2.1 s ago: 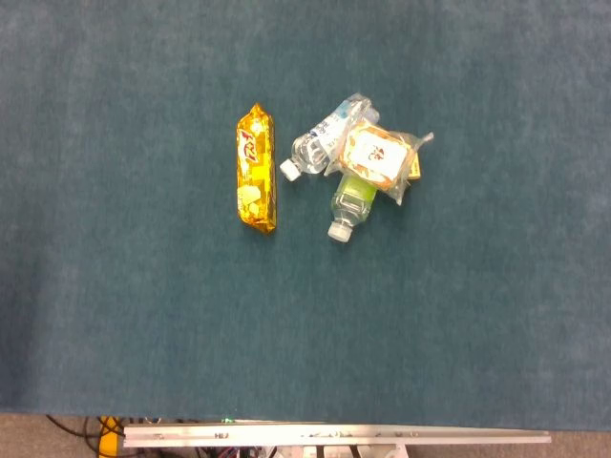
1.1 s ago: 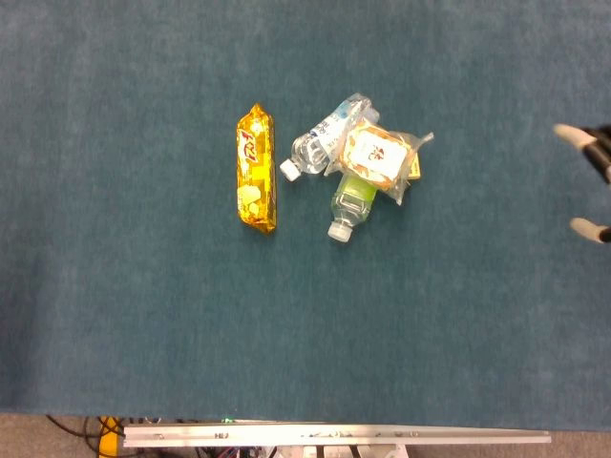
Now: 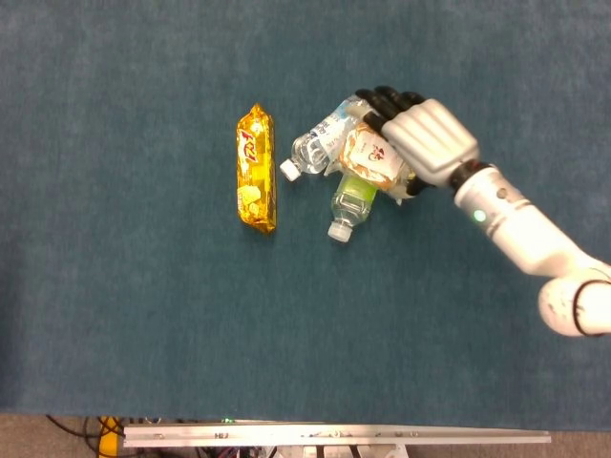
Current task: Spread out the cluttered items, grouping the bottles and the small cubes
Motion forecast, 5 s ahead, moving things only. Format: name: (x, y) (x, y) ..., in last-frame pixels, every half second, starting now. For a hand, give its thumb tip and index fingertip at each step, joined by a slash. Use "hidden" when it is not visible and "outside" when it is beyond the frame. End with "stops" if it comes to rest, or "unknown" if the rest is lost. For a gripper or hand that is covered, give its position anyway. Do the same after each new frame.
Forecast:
bread in clear plastic bag: (376, 156) (379, 168) (381, 180) (363, 271) (359, 308) (354, 309) stops
right robot hand: (391, 192)/(349, 110) (384, 193)/(346, 136) (387, 202)/(344, 146) (380, 297)/(318, 248) (378, 336)/(311, 293) (374, 332)/(304, 284) (384, 277)/(322, 219) (415, 227)/(362, 163) (456, 199)/(417, 136) (460, 193)/(431, 136) (441, 188)/(416, 136)

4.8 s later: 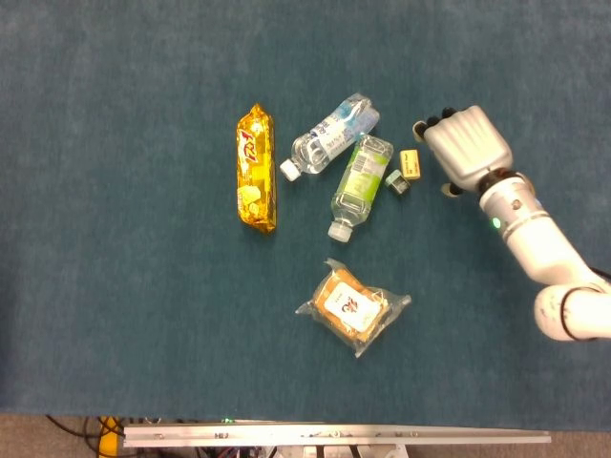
small yellow block: (411, 164) (411, 164) (411, 164) (410, 164) (409, 165) (410, 166) (419, 154) (428, 138) (432, 127) stops
right robot hand: (444, 190)/(417, 135) (436, 186)/(414, 136) (431, 184)/(410, 136) (424, 184)/(403, 136) (417, 184)/(398, 138) (417, 183)/(402, 141) (426, 173)/(411, 131) (438, 159)/(425, 114) (448, 152)/(434, 101) (435, 183)/(413, 135) (426, 202)/(402, 154)

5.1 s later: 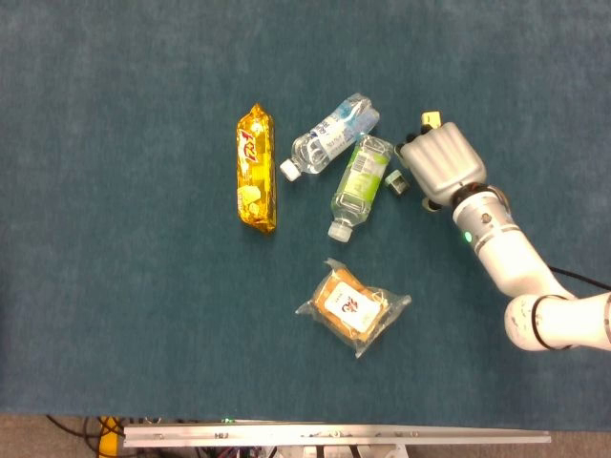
right robot hand: (425, 204)/(400, 156) (395, 207)/(370, 161) (390, 215)/(349, 174) (368, 218)/(322, 179) (388, 212)/(343, 167) (448, 201)/(409, 142) (523, 211)/(493, 144) (550, 225)/(525, 155) (560, 227)/(538, 157) (570, 225)/(551, 155) (574, 224)/(556, 153)
left robot hand: outside outside outside outside outside (58, 217)/(74, 165) (136, 206)/(168, 156) (203, 209)/(251, 163) (232, 221)/(280, 184) (236, 223)/(286, 195) (233, 222)/(282, 199)

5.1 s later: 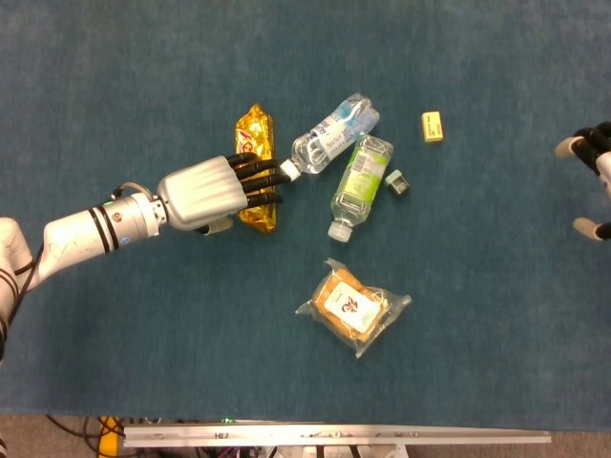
gold biscuit pack: (256, 169) (255, 167) (249, 165) (222, 165) (155, 178) (129, 211) (139, 240) (191, 277) (234, 318) (250, 313) (248, 303)
right robot hand: (575, 223)/(557, 153) (575, 222)/(558, 149) (577, 219)/(562, 146) (574, 216)/(559, 144) (564, 216)/(547, 145) (557, 218)/(539, 146) (556, 218)/(537, 147) (553, 211)/(536, 142) (552, 209)/(535, 139) (562, 211)/(545, 142) (562, 211)/(546, 143)
left robot hand: (232, 222)/(281, 199) (237, 222)/(270, 202) (234, 219)/(256, 201) (215, 218)/(230, 200) (169, 221)/(179, 202) (147, 253)/(158, 234) (158, 283)/(170, 264) (201, 320)/(213, 302) (233, 364)/(258, 345) (253, 363)/(292, 342) (246, 354)/(298, 330)

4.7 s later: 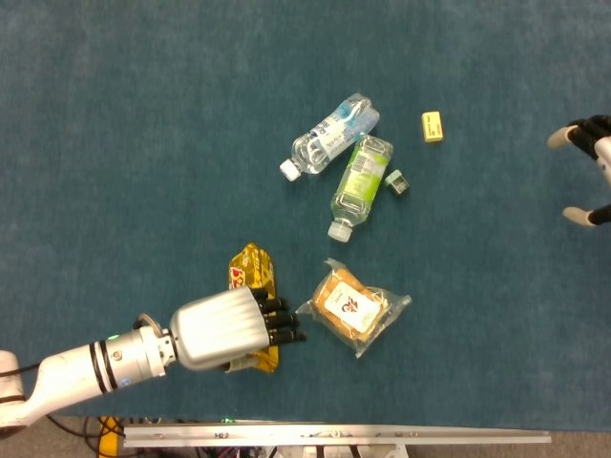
gold biscuit pack: (253, 307) (244, 299) (235, 295) (225, 288) (217, 282) (215, 283) (207, 288) stops
right robot hand: (565, 212)/(549, 143) (560, 211)/(544, 143) (559, 210)/(543, 141) (559, 208)/(544, 140) (559, 206)/(544, 138) (559, 204)/(545, 136) (559, 204)/(546, 135) (559, 201)/(545, 132) (540, 201)/(517, 133) (484, 209)/(437, 149) (410, 216)/(350, 175)
left robot hand: (258, 360)/(305, 337) (239, 351)/(294, 325) (222, 343)/(282, 317) (213, 333)/(265, 305) (205, 324)/(254, 295) (202, 318)/(254, 284) (195, 293)/(244, 249) (190, 246)/(236, 181) (167, 227)/(200, 152) (134, 231)/(163, 151) (102, 240)/(127, 157)

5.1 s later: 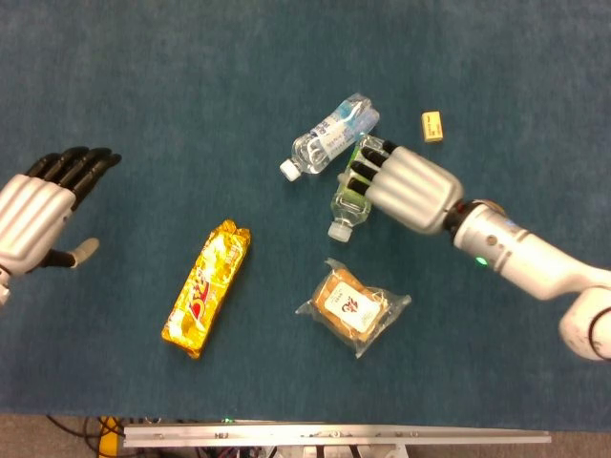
green-label bottle: (361, 184) (361, 184) (361, 184) (359, 189) (335, 198) (304, 191) (283, 192) (266, 190) (232, 189) (211, 185) (211, 185)
blue-label water bottle: (332, 135) (332, 135) (332, 135) (332, 135) (328, 131) (321, 123) stops
right robot hand: (396, 215)/(340, 178) (370, 216)/(319, 181) (366, 215)/(320, 190) (360, 218)/(315, 197) (339, 222)/(293, 192) (311, 216)/(270, 170) (293, 216)/(255, 164) (297, 212)/(246, 153) (324, 193)/(265, 123) (387, 175)/(336, 93) (478, 192)/(436, 102)
left robot hand: (96, 241)/(120, 158) (92, 250)/(116, 166) (96, 257)/(123, 173) (98, 262)/(126, 178) (97, 265)/(124, 181) (96, 268)/(125, 184) (96, 272)/(125, 187) (97, 272)/(127, 187) (99, 270)/(130, 186) (116, 265)/(149, 185) (149, 245)/(183, 168)

